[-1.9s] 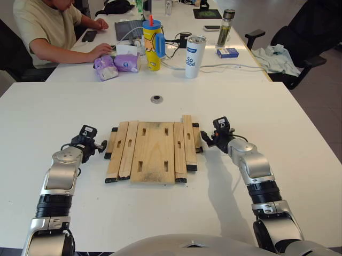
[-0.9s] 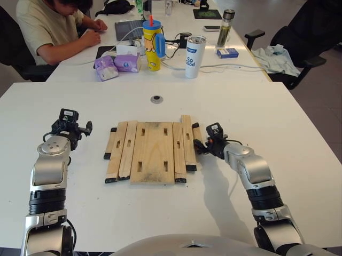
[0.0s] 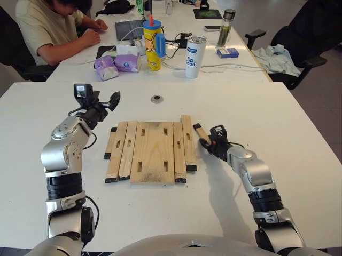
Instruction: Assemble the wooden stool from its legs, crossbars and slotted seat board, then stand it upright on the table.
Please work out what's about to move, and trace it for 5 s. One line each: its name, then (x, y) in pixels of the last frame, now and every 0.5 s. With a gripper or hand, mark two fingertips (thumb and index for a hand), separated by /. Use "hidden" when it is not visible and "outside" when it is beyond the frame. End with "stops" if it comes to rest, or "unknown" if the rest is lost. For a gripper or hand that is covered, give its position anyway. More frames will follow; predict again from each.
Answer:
short wooden crossbar with black ends: (204, 137) (194, 96) (178, 89) (157, 91) (137, 93) (123, 109) (117, 130) (115, 131) (118, 130) (122, 133) (126, 132)
left gripper: (97, 91)/(119, 92) (146, 74)/(153, 73) (165, 67)/(172, 67) (143, 70)/(149, 71) (121, 73)/(127, 74) (108, 92)/(113, 93) (103, 117)/(108, 118) (102, 117)/(107, 118) (108, 116)/(113, 116) (112, 121)/(119, 121) (118, 121)/(125, 121)
right gripper: (200, 139)/(209, 135) (192, 101)/(201, 97) (175, 95)/(185, 89) (179, 102)/(189, 95) (182, 110)/(194, 102) (187, 112)/(199, 106) (191, 112)/(204, 108) (189, 113)/(202, 109) (186, 115)/(199, 110) (184, 118)/(196, 113) (182, 121)/(194, 115)

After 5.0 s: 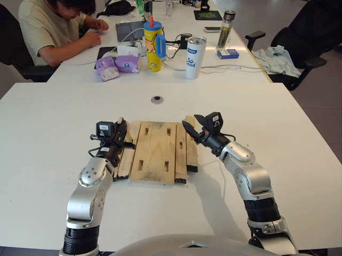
short wooden crossbar with black ends: (126, 132) (127, 132) (128, 132) (128, 132) (128, 132) (127, 132) (123, 103) (138, 74) (152, 69) (157, 72) (161, 73)
slotted wooden stool leg: (129, 149) (129, 149) (129, 149) (129, 149) (129, 149) (129, 149) (131, 121) (156, 98) (176, 97) (182, 100) (187, 101)
left gripper: (118, 121)/(125, 121) (110, 73)/(125, 75) (104, 65)/(122, 67) (100, 82)/(117, 83) (108, 108)/(123, 109) (118, 122)/(128, 122) (113, 90)/(121, 91) (121, 49)/(130, 53) (131, 38)/(142, 44) (135, 39)/(145, 44) (103, 13)/(115, 14)
right gripper: (182, 121)/(194, 115) (180, 119)/(192, 113) (179, 118)/(191, 112) (177, 117)/(189, 112) (176, 118)/(188, 112) (175, 118)/(187, 112) (180, 109)/(195, 104) (196, 85)/(198, 88) (202, 71)/(195, 80) (202, 71)/(195, 78) (204, 71)/(198, 75)
hand on the left: (97, 35)/(101, 38) (96, 34)/(99, 37) (94, 33)/(98, 36) (93, 32)/(96, 35) (93, 32)/(96, 34) (94, 32)/(97, 35) (94, 32)/(97, 35) (93, 31)/(96, 34) (92, 31)/(96, 33) (92, 30)/(96, 33) outside

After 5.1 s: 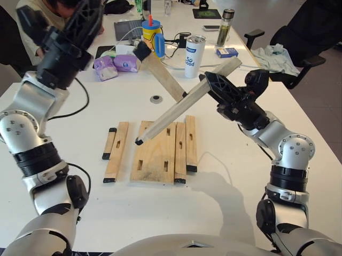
short wooden crossbar with black ends: (161, 74) (191, 85) (171, 124) (162, 130) (156, 133) (150, 133) (148, 131) (146, 129) stops
slotted wooden stool leg: (189, 101) (217, 106) (199, 135) (190, 137) (183, 135) (178, 132) (176, 130) (174, 127) stops
slotted wooden seat board: (155, 152) (155, 152) (155, 152) (155, 152) (155, 148) (154, 140) (153, 138) (151, 136) stops
left gripper: (85, 0)/(99, 0) (145, 161)/(150, 180) (156, 165)/(157, 186) (156, 165)/(157, 186) (156, 160)/(158, 180) (156, 151)/(161, 169) (134, 142)/(144, 156) (113, 133)/(127, 142) (116, 143)/(131, 153) (129, 151)/(141, 163) (133, 149)/(145, 161)
right gripper: (205, 72)/(199, 75) (227, 84)/(229, 87) (204, 119)/(202, 113) (191, 125)/(190, 116) (180, 131)/(181, 118) (169, 137)/(175, 118) (194, 125)/(204, 115) (219, 114)/(233, 112) (189, 161)/(199, 158) (171, 180)/(175, 177) (158, 178)/(165, 176)

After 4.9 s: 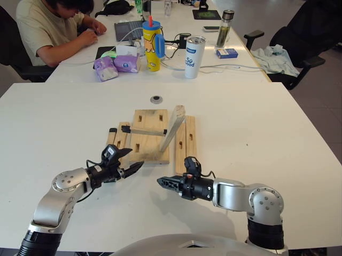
slotted wooden stool leg: (172, 129) (172, 129) (172, 129) (172, 128) (173, 126) (174, 124) stops
slotted wooden stool leg: (181, 151) (182, 148) (184, 145) (185, 143) (185, 142) (185, 141) (184, 142) (183, 143) (184, 142) (189, 118) (204, 43)
slotted wooden stool leg: (191, 143) (193, 143) (195, 142) (196, 141) (197, 141) (198, 140) (199, 140) (199, 140) (202, 139) stops
left gripper: (133, 149)/(144, 162) (135, 149)/(147, 161) (137, 148)/(149, 160) (138, 148)/(151, 159) (136, 148)/(149, 159) (135, 148)/(147, 159) (134, 143)/(146, 154) (133, 137)/(146, 149) (136, 138)/(149, 149) (125, 133)/(139, 147) (85, 66)/(97, 79)
right gripper: (157, 180)/(162, 178) (166, 170)/(174, 167) (175, 160)/(186, 157) (183, 152)/(196, 149) (185, 152)/(198, 148) (187, 152)/(200, 148) (186, 156)/(200, 151) (185, 160)/(200, 155) (180, 148)/(194, 143) (185, 127)/(199, 125) (197, 54)/(211, 57)

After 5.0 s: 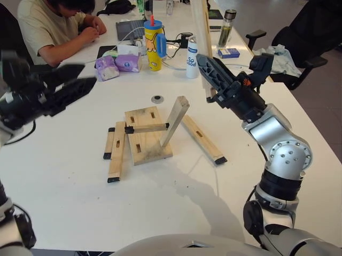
short wooden crossbar with black ends: (146, 128) (146, 128) (146, 128) (146, 128) (146, 128) (146, 128) (151, 126) (152, 126) (152, 126) (159, 128) (165, 127)
slotted wooden stool leg: (174, 122) (174, 122) (174, 122) (174, 122) (174, 122) (174, 122) (178, 119) (178, 118) (178, 118) (185, 121) (191, 120)
slotted wooden seat board: (148, 135) (148, 135) (148, 135) (148, 135) (148, 135) (148, 135) (150, 134) (150, 133) (150, 133) (157, 135) (162, 135)
slotted wooden stool leg: (204, 43) (188, 61) (172, 80) (151, 99) (117, 115) (99, 121) (107, 127) (114, 128) (119, 127) (132, 130) (138, 128)
left gripper: (85, 66)/(97, 79) (109, 65)/(115, 76) (133, 64)/(134, 73) (144, 69)/(141, 75) (107, 90)/(107, 95) (92, 102)/(96, 108) (101, 110)/(106, 119) (109, 113)/(115, 123) (118, 114)/(121, 125) (134, 115)/(139, 127) (140, 114)/(145, 127)
right gripper: (197, 54)/(211, 57) (193, 82)/(203, 77) (189, 109)/(196, 98) (185, 135)/(189, 118) (176, 149)/(177, 136) (148, 153)/(157, 147) (150, 150)/(161, 145) (152, 151)/(163, 145) (152, 153)/(162, 146) (150, 156)/(160, 149) (153, 106)/(159, 103)
hand on the left: (94, 28)/(98, 31) (82, 18)/(83, 20) (70, 8)/(67, 9) (61, 0)/(56, 0) (63, 1)/(59, 0) (63, 0)/(58, 0) (61, 0)/(56, 0) (58, 0)/(55, 0) (59, 0)/(56, 0) (65, 0)/(62, 0) (65, 0)/(62, 0)

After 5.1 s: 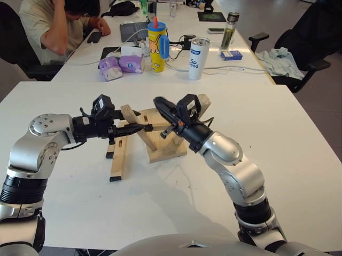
short wooden crossbar with black ends: (166, 127) (171, 128) (173, 128) (173, 126) (174, 125) (172, 125) (171, 122) (169, 123) (168, 124) (154, 126) (141, 129)
slotted wooden stool leg: (192, 119) (197, 119) (200, 120) (200, 120) (201, 120) (199, 119) (199, 116) (197, 118) (193, 121) (175, 130) (160, 137)
slotted wooden seat board: (162, 134) (165, 134) (168, 133) (170, 132) (171, 130) (170, 130) (169, 129) (169, 129) (168, 130) (164, 135) (160, 139)
slotted wooden stool leg: (139, 128) (144, 128) (146, 127) (146, 124) (147, 122) (146, 121) (144, 117) (143, 119) (143, 118) (131, 115) (121, 114)
left gripper: (141, 114)/(146, 126) (146, 113)/(151, 126) (149, 112)/(153, 124) (125, 74)/(134, 82) (80, 5)/(98, 5) (138, 67)/(160, 77) (77, 93)/(107, 94) (83, 92)/(112, 94) (108, 97)/(133, 103) (97, 111)/(118, 120) (88, 123)/(106, 135)
right gripper: (154, 100)/(159, 97) (157, 114)/(161, 112) (166, 135)/(169, 133) (170, 147)/(173, 145) (166, 145)/(169, 143) (165, 143)/(169, 141) (174, 124)/(177, 122) (229, 106)/(233, 105) (206, 109)/(210, 107) (183, 121)/(186, 118) (164, 131)/(166, 126)
hand on the left: (65, 0)/(62, 0) (64, 0)/(61, 0) (68, 0)/(64, 0) (81, 10)/(80, 11) (100, 29)/(104, 30) (101, 34)/(106, 35) (100, 30)/(104, 30) stops

